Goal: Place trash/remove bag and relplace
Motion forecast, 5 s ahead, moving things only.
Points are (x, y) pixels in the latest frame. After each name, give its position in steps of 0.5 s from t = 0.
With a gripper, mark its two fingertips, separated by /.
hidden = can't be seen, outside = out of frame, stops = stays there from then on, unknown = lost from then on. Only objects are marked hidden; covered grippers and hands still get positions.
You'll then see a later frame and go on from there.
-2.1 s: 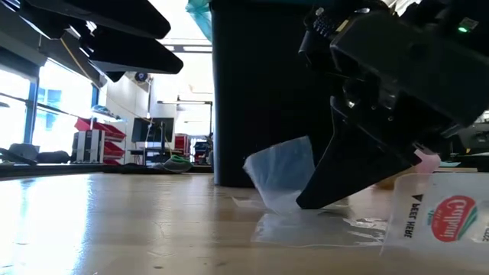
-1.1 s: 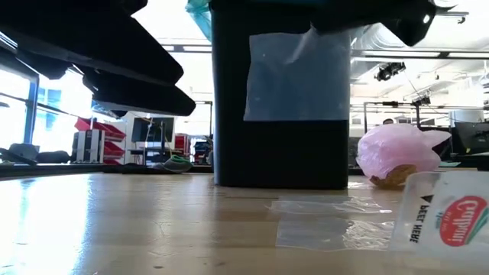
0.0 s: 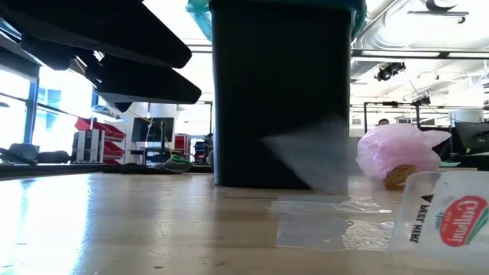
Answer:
clear plastic film: (321, 157) (365, 202) (365, 202) (366, 202) (368, 199) (387, 104) (375, 86) (371, 132) (371, 143) (371, 143) (351, 157)
clear plastic film: (327, 205) (327, 205) (327, 205) (335, 205) (330, 202) (336, 102) (315, 88) (297, 130) (296, 139) (298, 138) (298, 207)
left gripper: (191, 54)/(201, 94) (222, 76)/(225, 103) (327, 140)/(334, 140) (383, 191)/(383, 183) (386, 202)/(384, 195) (386, 85)/(384, 81) (371, 74)/(368, 69) (354, 122)/(354, 117) (353, 132)/(353, 127) stops

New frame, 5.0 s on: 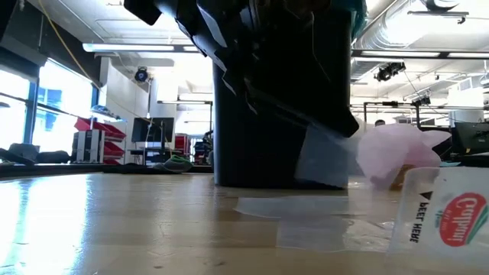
clear plastic film: (351, 157) (334, 161) (360, 82) (325, 5) hidden hidden hidden hidden hidden hidden hidden
clear plastic film: (298, 207) (298, 207) (298, 207) (298, 207) (298, 207) (298, 207) (298, 207) (298, 207) (295, 207) (287, 205) (287, 165)
left gripper: (354, 133)/(354, 127) (338, 146)/(338, 140) (363, 57)/(361, 53) outside outside outside outside outside outside outside outside
right gripper: outside outside outside outside outside outside (460, 144)/(429, 122) (387, 146)/(370, 137) (298, 166)/(296, 167) (278, 211)/(280, 203) (286, 173)/(286, 167)

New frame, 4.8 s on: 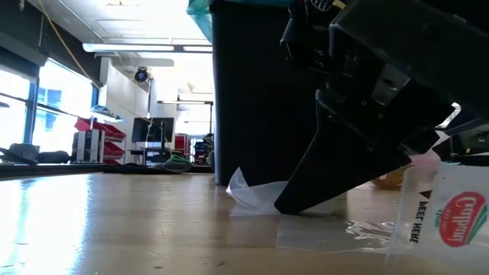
clear plastic film: (284, 196) (290, 118) hidden hidden hidden hidden hidden hidden hidden hidden hidden
left gripper: outside outside outside outside outside outside outside (483, 15)/(431, 70) (427, 111)/(390, 136) (371, 206)/(349, 201) (337, 238)/(328, 225)
right gripper: (280, 211)/(280, 205) (295, 115)/(295, 109) outside outside outside outside outside outside outside outside outside

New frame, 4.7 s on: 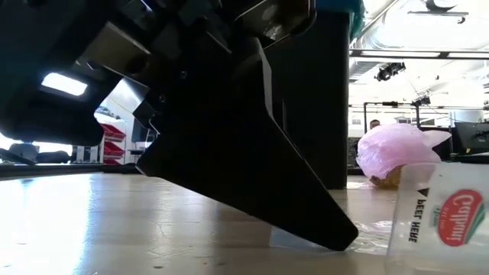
clear plastic film: (335, 235) (330, 227) (323, 217) (300, 5) hidden hidden hidden hidden hidden hidden hidden
clear wrapper with red logo: (455, 215) (455, 215) (455, 215) (455, 215) (455, 215) (455, 215) (455, 215) (455, 215) (461, 243) (468, 270) (460, 262)
left gripper: (348, 244)/(332, 228) (330, 234)/(324, 223) (305, 222)/(308, 216) outside outside outside outside outside outside outside outside

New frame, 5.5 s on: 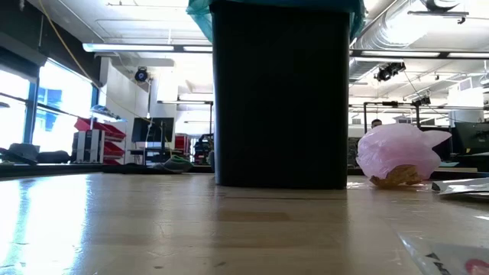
clear wrapper with red logo: (460, 262) (455, 235) (458, 121) (463, 27) hidden hidden hidden hidden hidden hidden hidden

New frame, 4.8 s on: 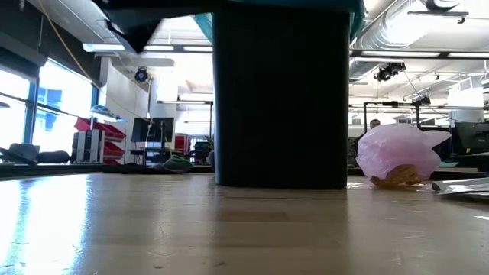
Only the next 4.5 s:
silver foil wrapper: (472, 188) (472, 188) (472, 188) (471, 188) (460, 189) (427, 187) (416, 188) stops
translucent plastic wrapper: (484, 218) (484, 218) (484, 218) (483, 216) (478, 202) (459, 129) hidden hidden hidden hidden

